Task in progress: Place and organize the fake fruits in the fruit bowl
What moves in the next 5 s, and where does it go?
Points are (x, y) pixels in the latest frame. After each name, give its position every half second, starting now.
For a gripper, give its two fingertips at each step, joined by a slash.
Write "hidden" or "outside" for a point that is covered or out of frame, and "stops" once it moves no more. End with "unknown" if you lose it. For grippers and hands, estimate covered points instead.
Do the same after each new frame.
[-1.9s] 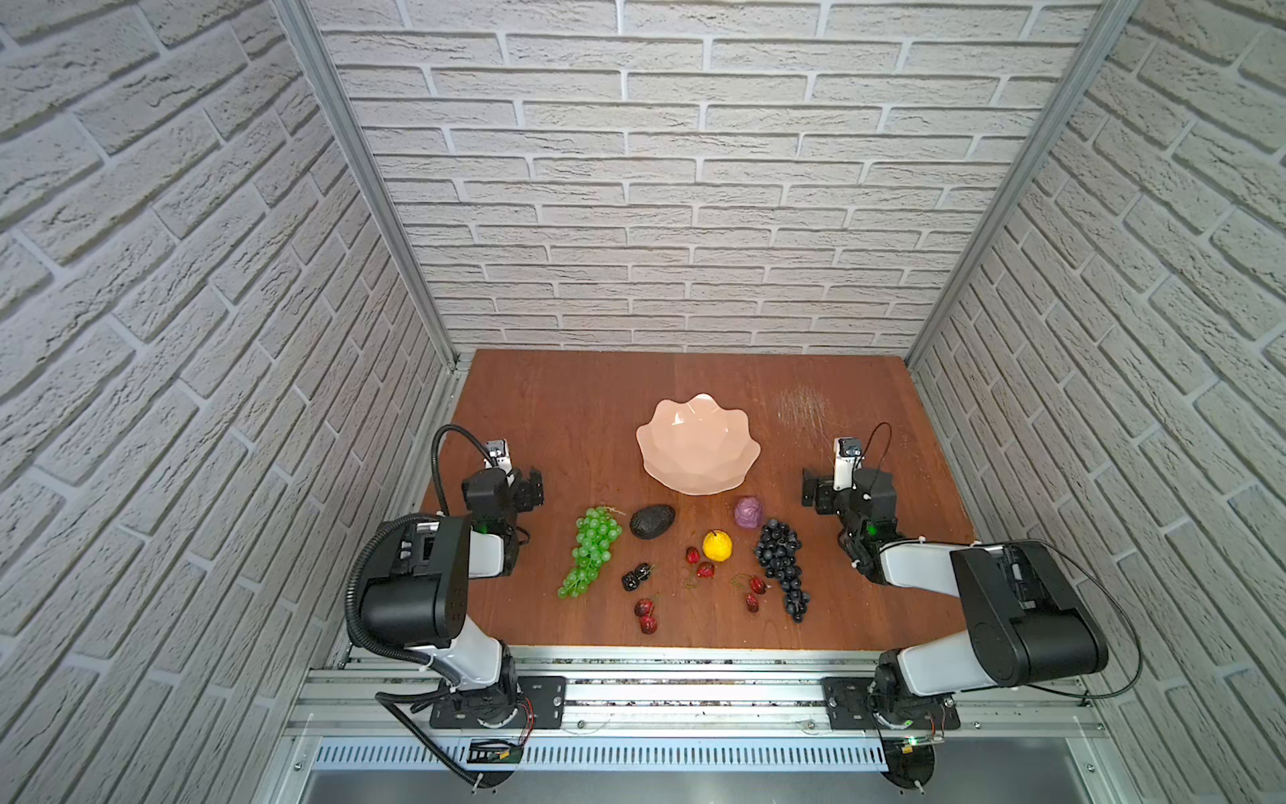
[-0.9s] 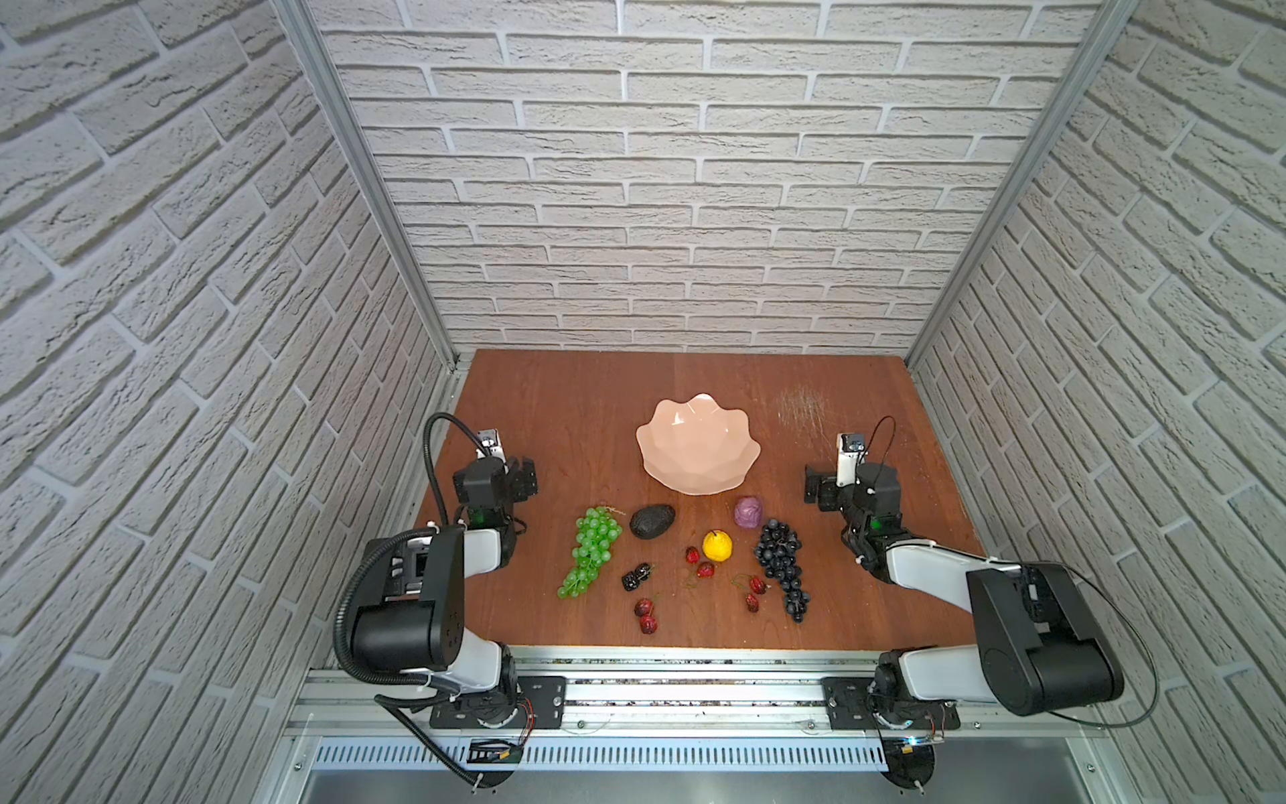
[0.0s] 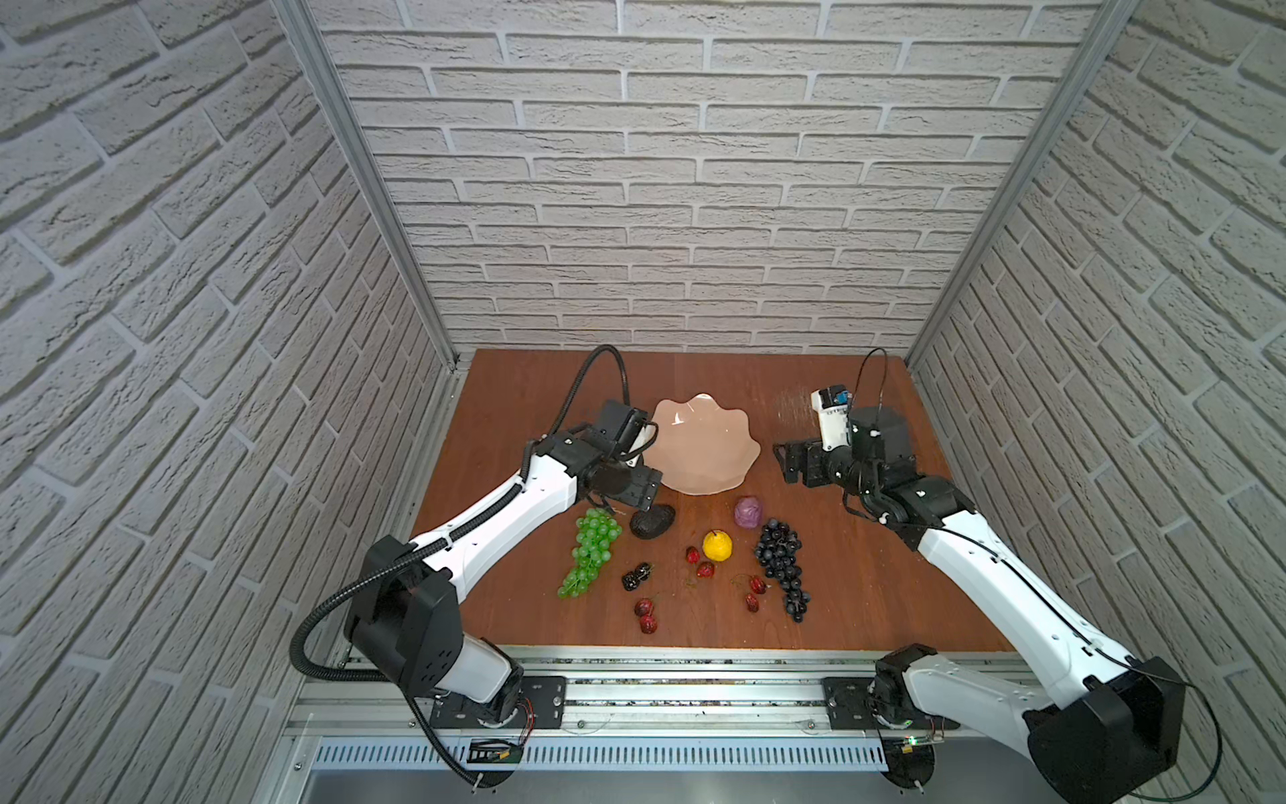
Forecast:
dark avocado: (651, 521) (651, 521) (651, 521) (650, 519) (649, 517) hidden hidden hidden hidden (683, 438) (683, 438)
left gripper: (645, 511)/(659, 480) (649, 537)/(674, 514) (652, 539)/(675, 517) (650, 535)/(671, 515) (651, 522)/(671, 499) (663, 472)/(683, 449) (679, 449)/(698, 429) (678, 450)/(696, 431) (679, 450)/(697, 432) (685, 455)/(707, 432) (680, 452)/(699, 425)
right gripper: (782, 480)/(776, 448) (771, 482)/(762, 452) (769, 481)/(759, 452) (768, 482)/(758, 452) (768, 482)/(758, 453) (772, 486)/(760, 458) (771, 500)/(758, 474) (766, 506)/(751, 480) (762, 511)/(745, 486) (757, 516)/(740, 494) (750, 526)/(731, 504)

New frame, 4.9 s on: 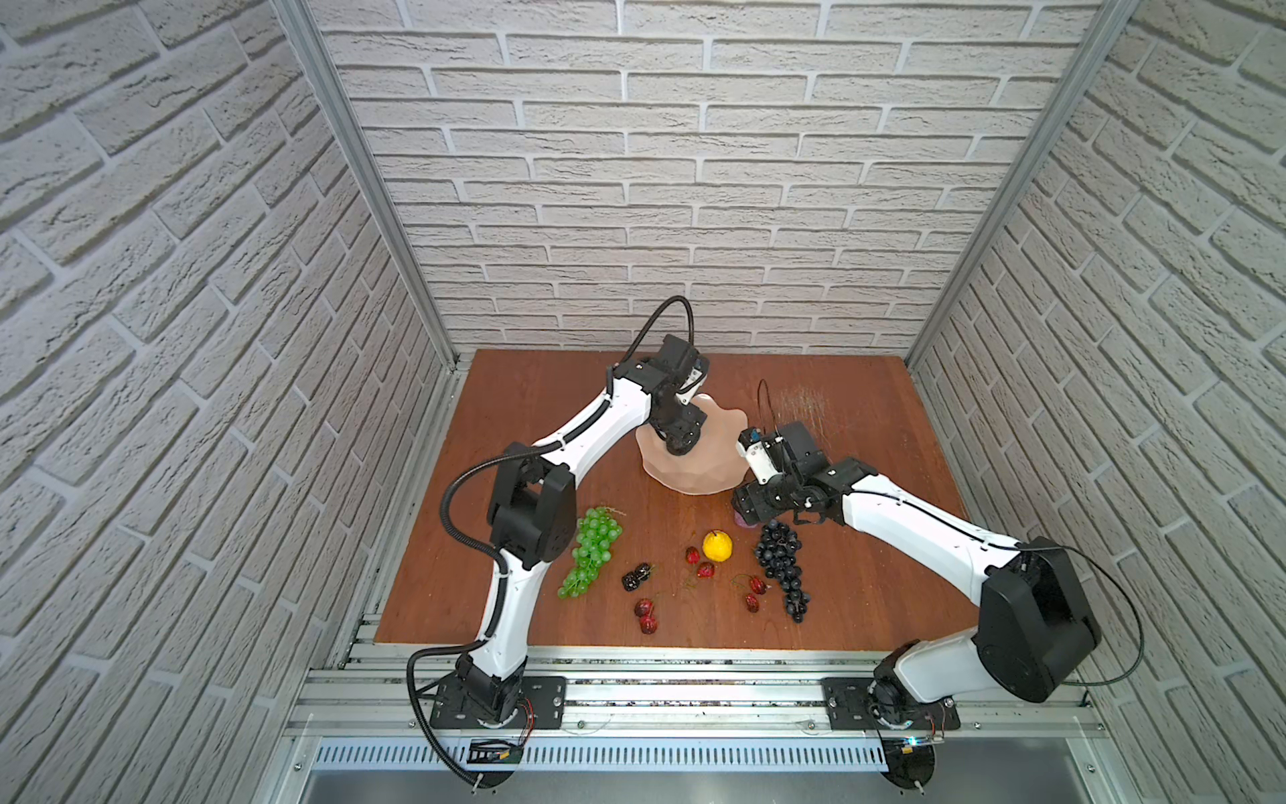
round purple fruit: (748, 513) (748, 513) hidden hidden hidden hidden hidden hidden hidden (711, 444) (711, 444)
left gripper: (683, 448)/(703, 422) (672, 459)/(686, 431) (665, 462)/(677, 434) (661, 460)/(673, 430) (647, 454)/(657, 424) (629, 448)/(639, 416) (617, 450)/(625, 418) (615, 452)/(623, 420) (615, 456)/(623, 424) (633, 466)/(641, 434) (694, 520)/(711, 492)
right gripper: (752, 523)/(733, 500) (745, 532)/(725, 510) (743, 529)/(725, 509) (745, 529)/(729, 509) (762, 523)/(743, 503) (721, 458)/(707, 436) (715, 458)/(701, 436) (710, 456)/(698, 436) (707, 456)/(694, 434) (711, 449)/(697, 425) (743, 460)/(729, 434)

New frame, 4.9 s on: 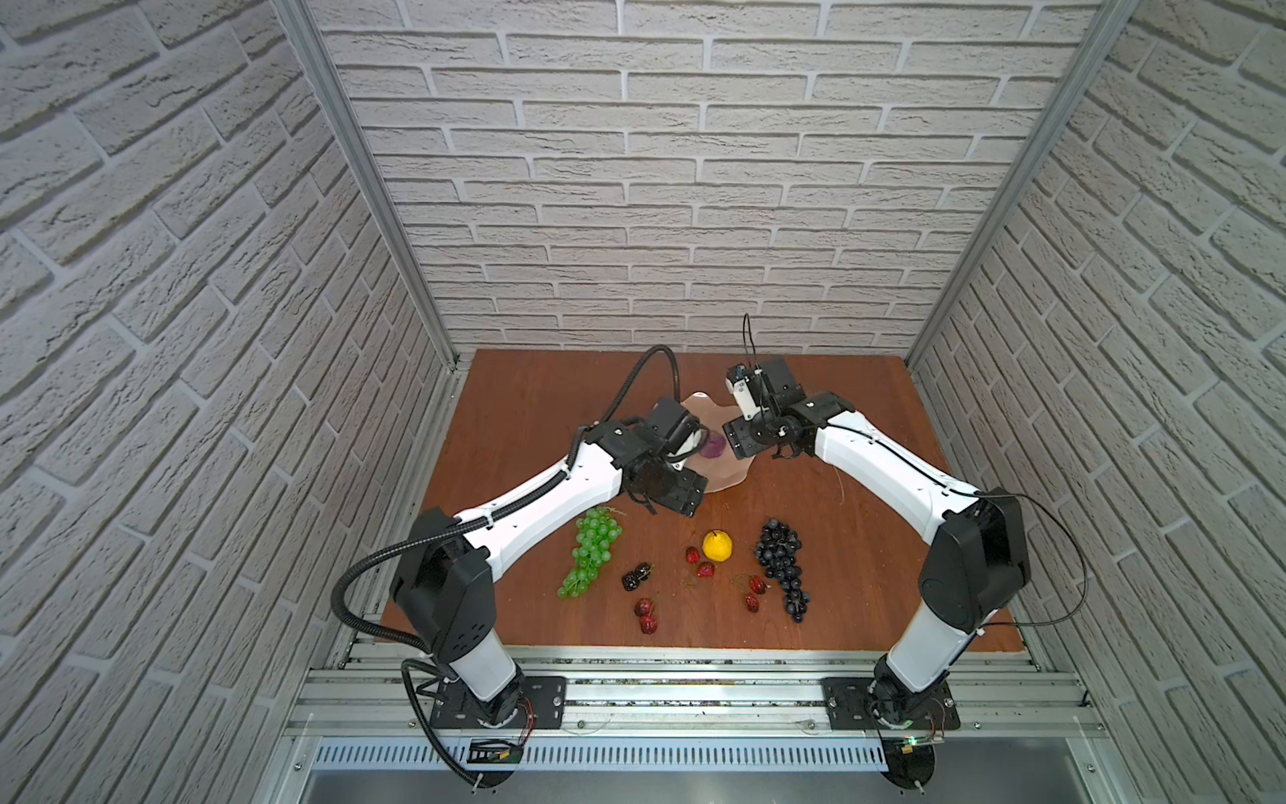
yellow lemon: (717, 545) (717, 545) (717, 545) (714, 539) (709, 517) hidden (669, 450) (674, 452) (680, 457) (693, 461) (695, 462)
left gripper: (689, 515)/(705, 486) (723, 557)/(745, 529) (723, 559)/(744, 534) (721, 550)/(739, 527) (709, 513)/(726, 489) (677, 457)/(693, 435) (677, 460)/(695, 438) (682, 458)/(701, 437) (684, 454)/(703, 429) (682, 437)/(697, 412) (676, 439)/(688, 412)
right gripper: (737, 456)/(723, 430) (776, 484)/(766, 458) (779, 481)/(771, 453) (780, 482)/(772, 452) (779, 480)/(771, 450) (777, 471)/(769, 443) (775, 477)/(766, 449) (771, 491)/(761, 466) (770, 515)/(760, 491) (770, 531)/(760, 509) (768, 532)/(760, 517)

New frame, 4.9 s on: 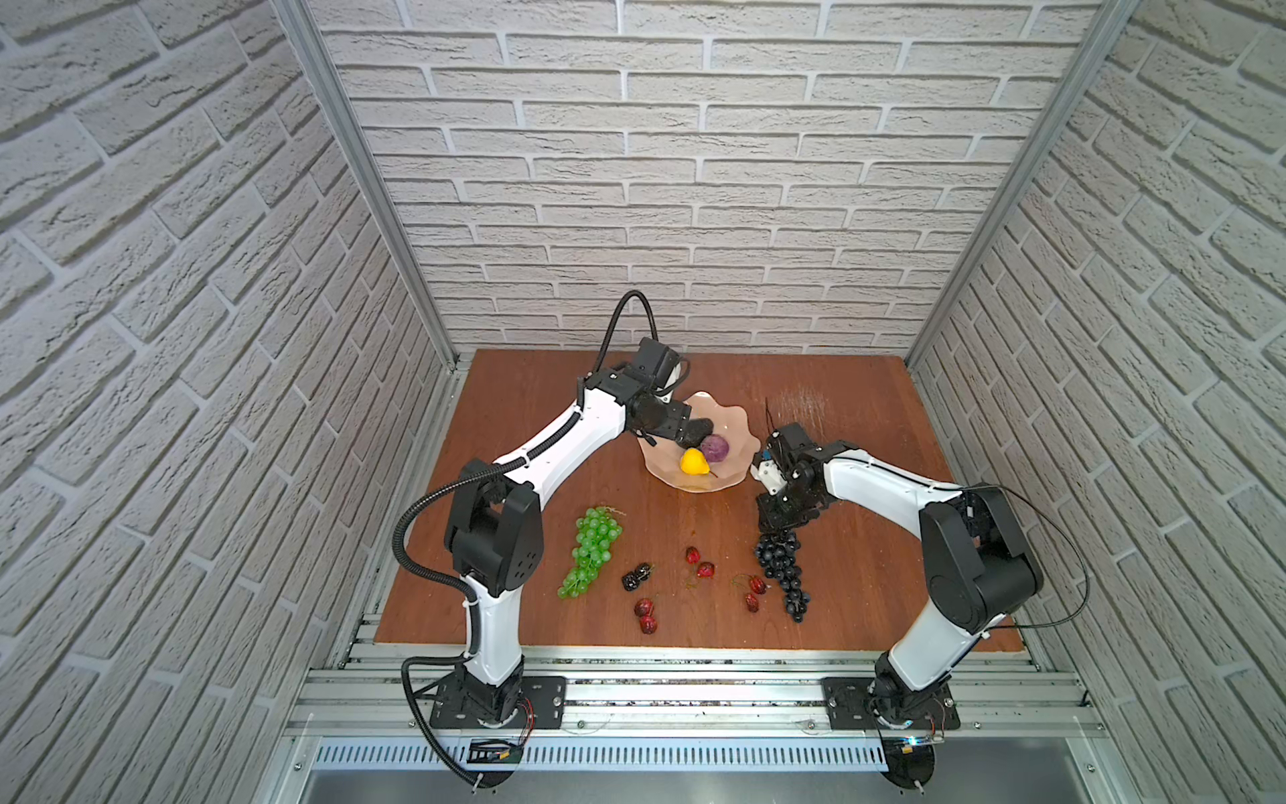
black grape bunch: (782, 563) (780, 564) (780, 557) (790, 527) (778, 477) (747, 448) (725, 442) stops
left gripper: (677, 438)/(689, 412) (674, 441)/(686, 414) (670, 442)/(682, 414) (666, 442)/(677, 413) (662, 444)/(672, 414) (657, 447)/(665, 417) stops
right gripper: (768, 533)/(760, 517) (768, 529)/(761, 518) (771, 521)/(765, 511) (789, 496)/(785, 486) (785, 444)/(781, 434) (755, 416)/(753, 406) (731, 416)/(729, 406) (735, 416)/(733, 406) (738, 416)/(735, 406) (736, 417)/(731, 406) (728, 418)/(721, 404)

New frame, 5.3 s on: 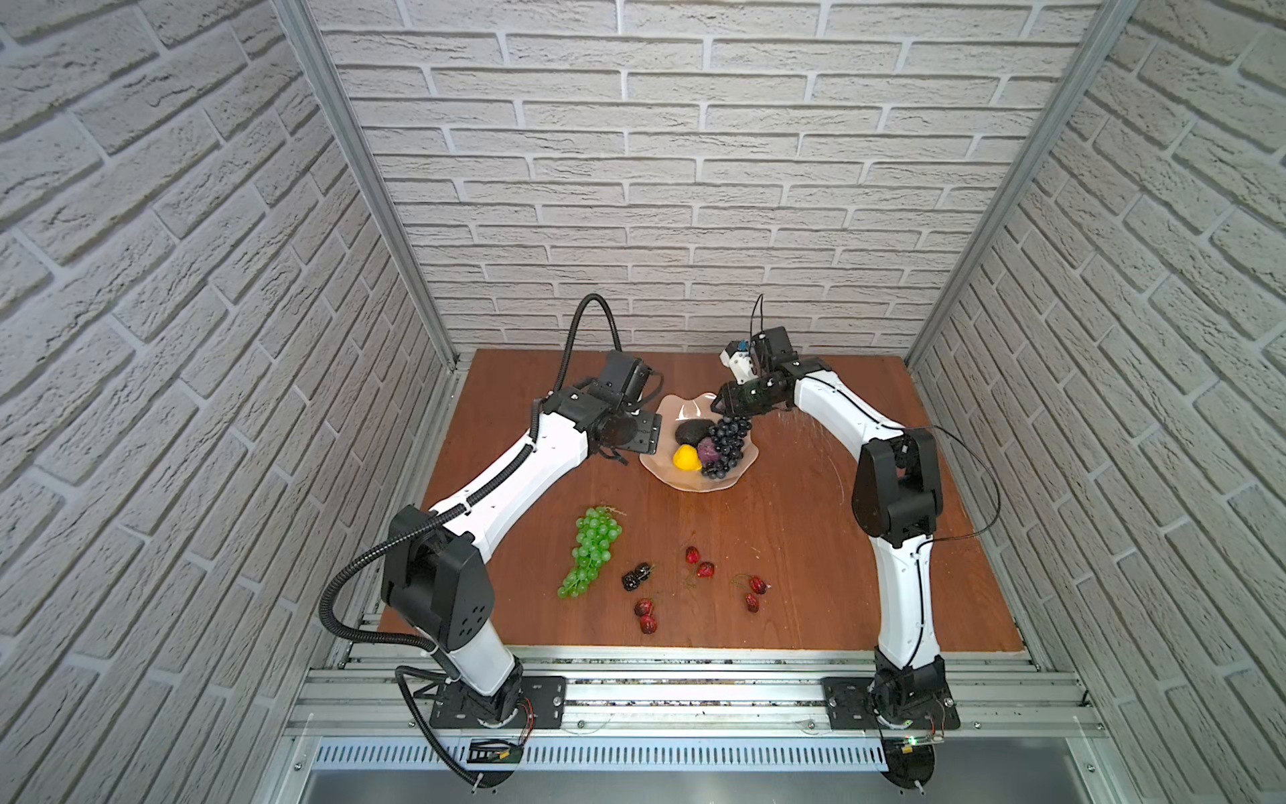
left gripper: (651, 452)/(659, 422) (650, 454)/(658, 424) (645, 464)/(653, 434) (635, 491)/(645, 462) (627, 513)/(644, 486) (624, 518)/(644, 492) (623, 516)/(641, 492) (624, 515)/(641, 492) (622, 515)/(640, 491) (625, 520)/(644, 496) (627, 524)/(648, 500)
right gripper: (723, 418)/(713, 400) (725, 416)/(713, 394) (740, 425)/(729, 400) (749, 452)/(740, 424) (748, 465)/(737, 438) stops

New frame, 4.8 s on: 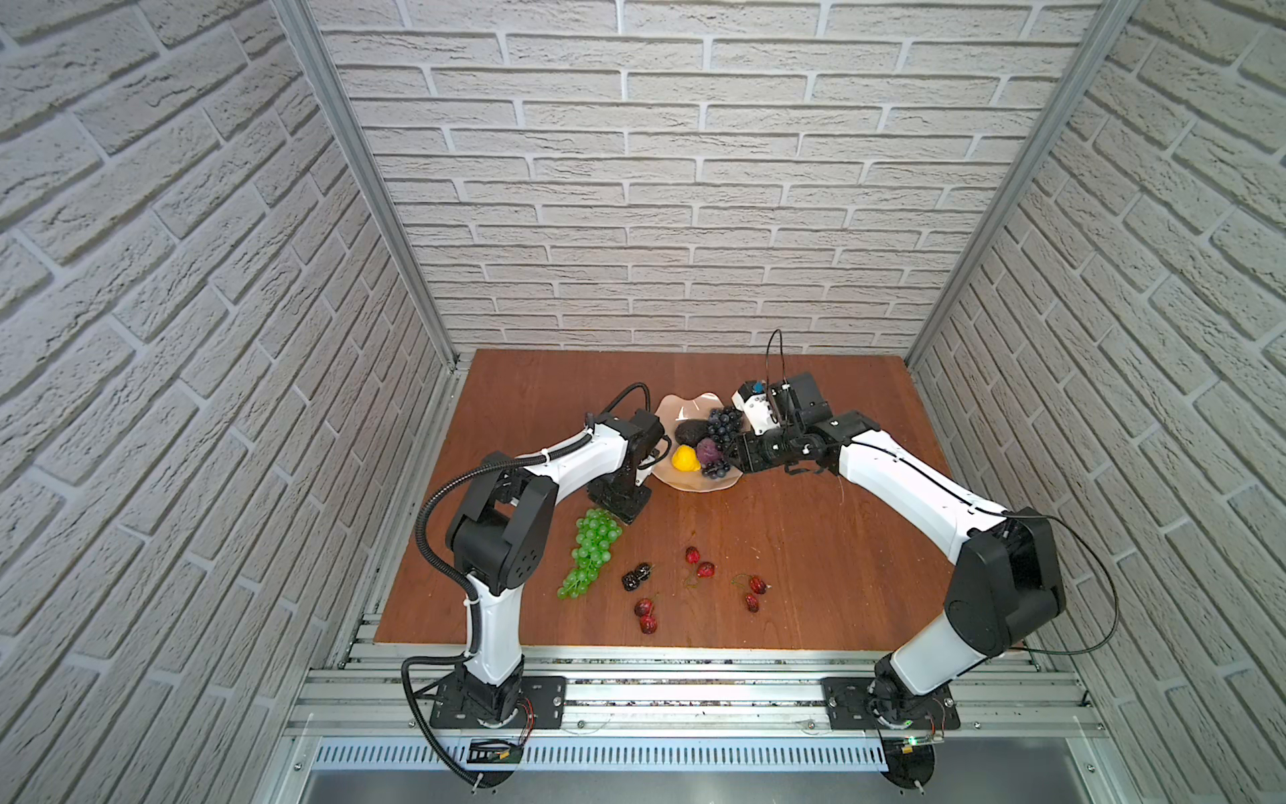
green grape bunch: (591, 549) (591, 549) (591, 549) (591, 549) (591, 548) (596, 537) (621, 478) (662, 432) (685, 432) (698, 441) (688, 449)
left gripper: (627, 523)/(647, 498) (628, 526)/(650, 502) (631, 528)/(652, 506) (625, 516)/(643, 499) (627, 512)/(638, 500) (620, 497)/(631, 487) (627, 456)/(634, 444) (664, 412)/(669, 400) (686, 411)/(690, 399) (698, 419)/(702, 407) (685, 427)/(691, 415)

